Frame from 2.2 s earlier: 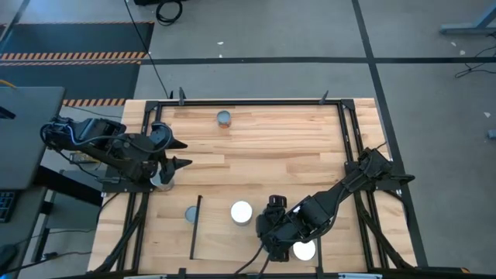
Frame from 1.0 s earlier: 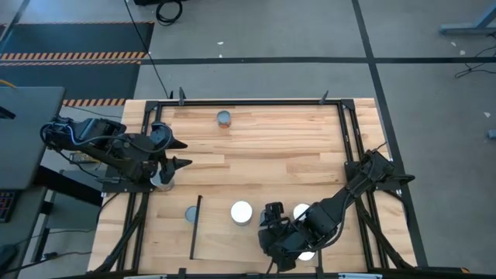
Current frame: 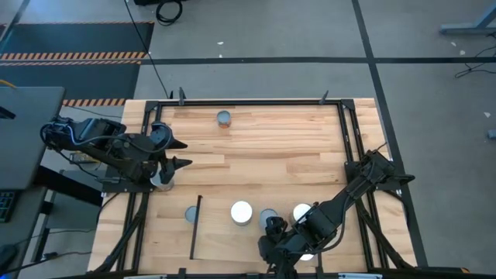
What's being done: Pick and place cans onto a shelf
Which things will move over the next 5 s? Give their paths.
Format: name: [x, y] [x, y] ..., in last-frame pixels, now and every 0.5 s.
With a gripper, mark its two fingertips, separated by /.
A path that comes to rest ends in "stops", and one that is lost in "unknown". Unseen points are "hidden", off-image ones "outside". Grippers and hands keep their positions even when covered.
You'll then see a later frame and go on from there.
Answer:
robot's left gripper: [188, 147]/[192, 162] [188, 147]/[192, 162] [187, 150]/[191, 165] [185, 160]/[191, 174] [186, 161]/[191, 175] [186, 161]/[191, 175] [186, 161]/[191, 175] [185, 161]/[190, 174] [164, 160]/[170, 174] [151, 170]/[161, 184] [156, 170]/[167, 183]
robot's right gripper: [269, 271]/[265, 247] [269, 270]/[265, 245] [269, 267]/[264, 242] [274, 268]/[269, 244] [272, 270]/[267, 246] [267, 272]/[261, 248] [269, 270]/[264, 246] [269, 272]/[265, 248] [265, 256]/[263, 230] [258, 242]/[258, 216] [255, 238]/[256, 212]

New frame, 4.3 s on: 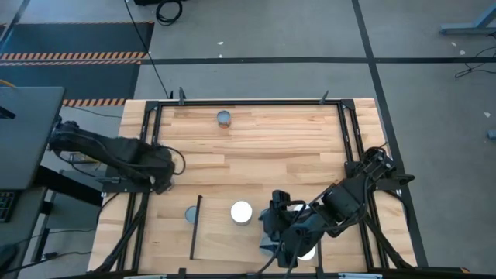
can with shiny silver top: [163, 181] [162, 181] [161, 181] [164, 190] [171, 208] [177, 225] [216, 243] [229, 246] [222, 245] [218, 245] [223, 244]
robot's left gripper: [153, 166]/[163, 181] [156, 170]/[168, 184] [155, 172]/[167, 185] [163, 185]/[172, 200] [155, 195]/[162, 210] [172, 214]/[171, 236] [208, 230]/[210, 253] [221, 231]/[222, 257] [222, 229]/[220, 256] [195, 235]/[192, 254] [214, 246]/[214, 252]
robot's right gripper: [260, 246]/[259, 220] [255, 238]/[256, 212] [255, 238]/[256, 212] [260, 241]/[262, 216] [262, 240]/[265, 215] [268, 226]/[272, 202] [278, 222]/[280, 197] [279, 225]/[282, 201] [279, 231]/[282, 207] stops

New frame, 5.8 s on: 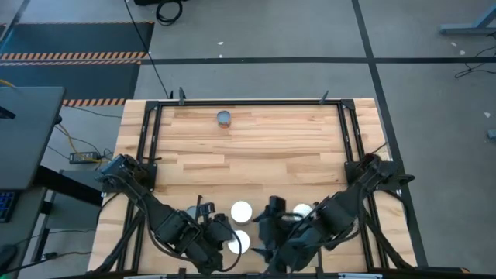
can with grey lid: [193, 214] [193, 214] [193, 214] [193, 214] [192, 214] [180, 219] [183, 220] [200, 217] [213, 215] stops
robot's left gripper: [223, 234]/[224, 239] [186, 212]/[188, 217] [173, 198]/[177, 213] [184, 201]/[185, 220] [194, 205]/[195, 224] [188, 216]/[188, 231] [177, 212]/[173, 231] [209, 207]/[208, 226] [216, 206]/[216, 225] [215, 204]/[215, 226] [219, 176]/[222, 199]
robot's right gripper: [252, 247]/[253, 220] [249, 244]/[252, 218] [248, 243]/[254, 219] [241, 230]/[250, 208] [238, 224]/[248, 203] [239, 226]/[248, 204] [239, 226]/[248, 204] [241, 233]/[250, 211] [246, 243]/[254, 221] [248, 246]/[255, 223] [250, 234]/[251, 207]

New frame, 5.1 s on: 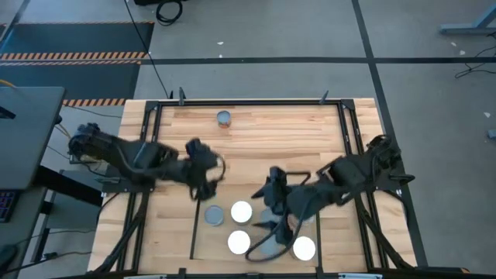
orange can with grey lid: [224, 119] [224, 119] [224, 119] [224, 119] [224, 118] [224, 115] [230, 119] [233, 124] stops
robot's left gripper: [217, 161]/[224, 181] [218, 136]/[228, 150] [210, 117]/[221, 126] [215, 115]/[227, 123] [217, 112]/[229, 119] [220, 110]/[233, 117] [227, 116]/[236, 122] [231, 121]/[235, 124] [228, 118]/[238, 125] [229, 116]/[242, 124] [231, 119]/[242, 128]
robot's right gripper: [252, 226]/[251, 199] [258, 186]/[257, 161] [248, 129]/[258, 110] [247, 107]/[261, 91] [249, 102]/[263, 88] [249, 101]/[264, 87] [252, 106]/[265, 92] [250, 113]/[263, 97] [250, 123]/[262, 107] stops

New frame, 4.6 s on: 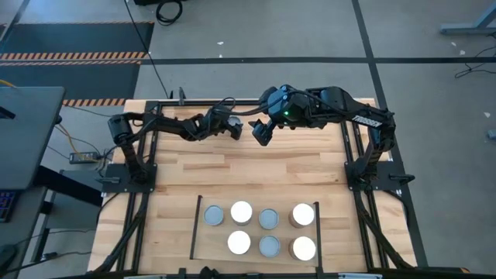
orange can with grey lid: [234, 124] [236, 126] [237, 129] [219, 174] [201, 229] [204, 233] [207, 237] [210, 240] stops
robot's left gripper: [229, 116]/[242, 124] [232, 119]/[242, 128] [236, 122]/[243, 132] [223, 164]/[221, 178] [207, 218]/[200, 239] [210, 237]/[205, 259] [212, 229]/[210, 250] [215, 231]/[213, 250] [217, 233]/[215, 253] [217, 231]/[214, 254] [215, 229]/[212, 253]
robot's right gripper: [249, 123]/[262, 107] [248, 120]/[261, 105] [247, 131]/[259, 113] [241, 163]/[250, 138] [238, 184]/[243, 155] [238, 184]/[244, 157] [228, 195]/[235, 168] [229, 202]/[235, 175] [232, 212]/[237, 185] stops

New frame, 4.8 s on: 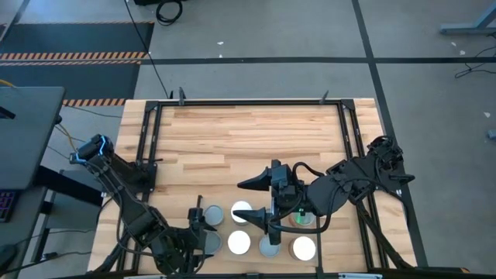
robot's left gripper: [216, 231]/[213, 254] [215, 226]/[212, 251] [205, 168]/[208, 190] [205, 124]/[207, 132] [200, 95]/[200, 95] [205, 104]/[206, 105] [202, 111]/[203, 112] [189, 135]/[189, 136] [190, 145]/[190, 146] [193, 160]/[193, 161] [194, 163]/[194, 164]
robot's right gripper: [233, 212]/[238, 186] [231, 214]/[237, 187] [235, 193]/[241, 168] [235, 163]/[235, 156] [268, 134]/[268, 134] [285, 149]/[286, 147] [318, 140]/[318, 138] [327, 145]/[327, 142] [321, 157]/[320, 155] [311, 168]/[311, 166] [308, 168]/[307, 166]

